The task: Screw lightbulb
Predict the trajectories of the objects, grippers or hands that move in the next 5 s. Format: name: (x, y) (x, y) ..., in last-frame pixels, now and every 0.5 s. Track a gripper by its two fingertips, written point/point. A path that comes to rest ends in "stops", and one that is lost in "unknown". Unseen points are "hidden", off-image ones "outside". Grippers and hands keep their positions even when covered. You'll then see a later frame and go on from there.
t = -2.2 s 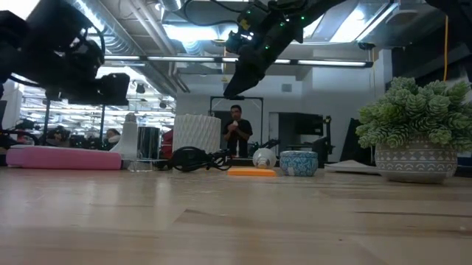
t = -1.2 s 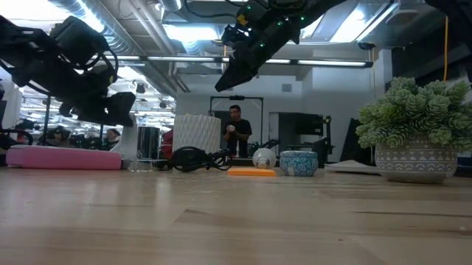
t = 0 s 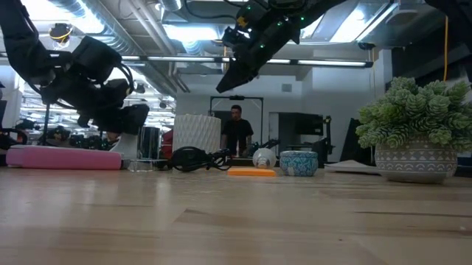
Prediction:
large white light bulb: (129, 142) (133, 138) (147, 120) (160, 102) (159, 98) (130, 130) (114, 144) (127, 146) stops
robot's left gripper: (134, 132)/(142, 133) (140, 123)/(148, 123) (167, 81)/(173, 81) (187, 67)/(189, 70) (174, 79)/(171, 83) (150, 113)/(140, 124) (146, 153)/(133, 166) (156, 144)/(137, 165) (164, 80)/(158, 105) (156, 71)/(169, 60) (151, 113)/(170, 88)
robot's right gripper: (218, 90)/(220, 92) (224, 96)/(225, 97) (245, 103)/(246, 100) (274, 116)/(272, 115) (280, 102)/(276, 108) (256, 89)/(251, 95) (241, 79)/(236, 85) (242, 80)/(237, 86) (242, 82)/(237, 87) (236, 86)/(233, 88) (233, 90)/(229, 91)

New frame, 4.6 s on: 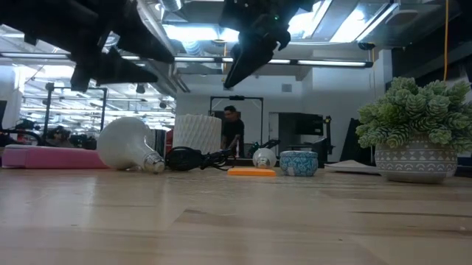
large white light bulb: (128, 146) (128, 146) (129, 146) (128, 146) (119, 145) (115, 145) (121, 144) (161, 112) (154, 68) (150, 57) (148, 57)
chrome lamp socket: (154, 151) (154, 151) (154, 151) (154, 151) (155, 151) (156, 151) (160, 151) stops
robot's left gripper: (156, 78)/(171, 59) (147, 118)/(167, 93) (130, 147)/(154, 124) (132, 162)/(156, 144) (114, 169)/(141, 154) (113, 168)/(140, 155) (129, 162)/(145, 153) (167, 132)/(180, 120) (160, 87)/(171, 76) (154, 73)/(166, 66) (152, 73)/(164, 67)
robot's right gripper: (233, 83)/(229, 86) (237, 99)/(233, 100) (235, 128)/(232, 128) (236, 134)/(233, 133) (237, 135)/(234, 134) (237, 135)/(234, 134) (236, 134)/(233, 133) (223, 123)/(222, 122) (199, 128)/(199, 129) (206, 163)/(205, 163) (216, 178)/(212, 177)

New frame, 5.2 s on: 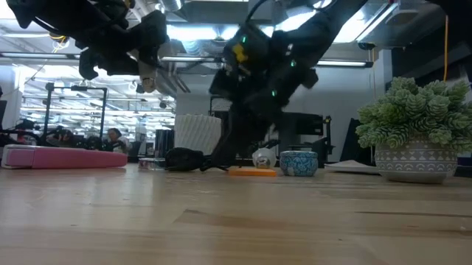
large white light bulb: (147, 56) (142, 52) (141, 51) (140, 51) (139, 50) (139, 49) (155, 53) (181, 63) (190, 69) (187, 66) (177, 51)
bundled black power cord: (196, 160) (196, 160) (198, 160) (201, 161) (217, 162) stops
orange sticky note pad: (252, 172) (252, 172) (253, 172) (260, 172) (278, 174) stops
robot's left gripper: (150, 70)/(162, 64) (145, 64)/(158, 59) (144, 63)/(157, 58) (144, 62)/(156, 57) (144, 62)/(156, 58) (144, 61)/(156, 56) (153, 70)/(164, 66) (188, 74)/(198, 71) (189, 83)/(200, 80) (188, 82)/(198, 80) (169, 55)/(179, 52)
robot's right gripper: (214, 162)/(211, 162) (190, 107)/(191, 106) (193, 145)/(196, 142) (203, 166)/(203, 162) (219, 153)/(216, 151) (223, 87)/(223, 87) (243, 70)/(246, 70) (219, 58)/(219, 63) (214, 50)/(212, 56) (208, 40)/(206, 47) (207, 45)/(207, 51)

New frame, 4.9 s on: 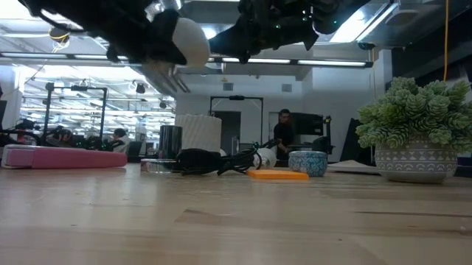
large white light bulb: (181, 48) (160, 64) (151, 73) (160, 72) (164, 70) (161, 78) (167, 74) (171, 77) (175, 80) (177, 79) (173, 79)
robot's left gripper: (174, 62)/(184, 59) (141, 64)/(150, 63) (144, 88)/(152, 86) (159, 82)/(166, 77) (163, 94)/(170, 89) (170, 103)/(178, 99) (177, 100)/(185, 95) (177, 103)/(185, 99) (187, 110)/(195, 107) (186, 104)/(194, 102) (180, 105)/(188, 103)
robot's right gripper: (208, 42)/(207, 48) (208, 54)/(209, 59) (211, 62)/(212, 67) (199, 96)/(200, 99) (191, 78)/(192, 82) (186, 67)/(186, 71) (188, 77)/(189, 81) (199, 76)/(200, 80) (198, 76)/(199, 80) (200, 82)/(201, 86) (200, 82)/(201, 86)

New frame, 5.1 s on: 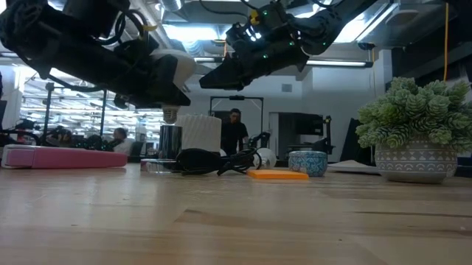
large white light bulb: (172, 80) (172, 82) (173, 92) (174, 96) stops
robot's left gripper: (180, 105)/(188, 103) (179, 107)/(187, 105) (179, 120)/(187, 119) (180, 121)/(188, 119) (180, 120)/(189, 119) (180, 120)/(189, 119) (180, 121)/(189, 120) (179, 122)/(188, 121) (178, 125)/(187, 124) (176, 127)/(185, 126) (173, 126)/(186, 126)
robot's right gripper: (200, 81)/(201, 85) (198, 77)/(199, 80) (198, 76)/(199, 80) (190, 51)/(190, 56) (180, 62)/(181, 65) (177, 69)/(179, 72) stops

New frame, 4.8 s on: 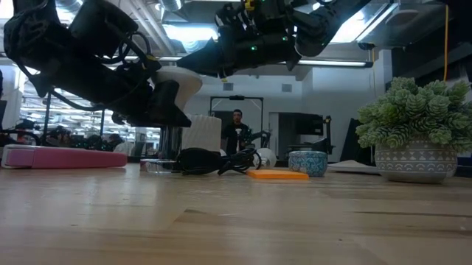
robot's left gripper: (174, 128)/(187, 128) (173, 113)/(184, 113) (168, 105)/(179, 103) (154, 107)/(164, 103) (147, 85)/(153, 71) (155, 62)/(157, 52) (159, 63)/(160, 61) (154, 70)/(154, 70) (153, 70)/(153, 70) (148, 60)/(148, 60) (157, 66)/(157, 66)

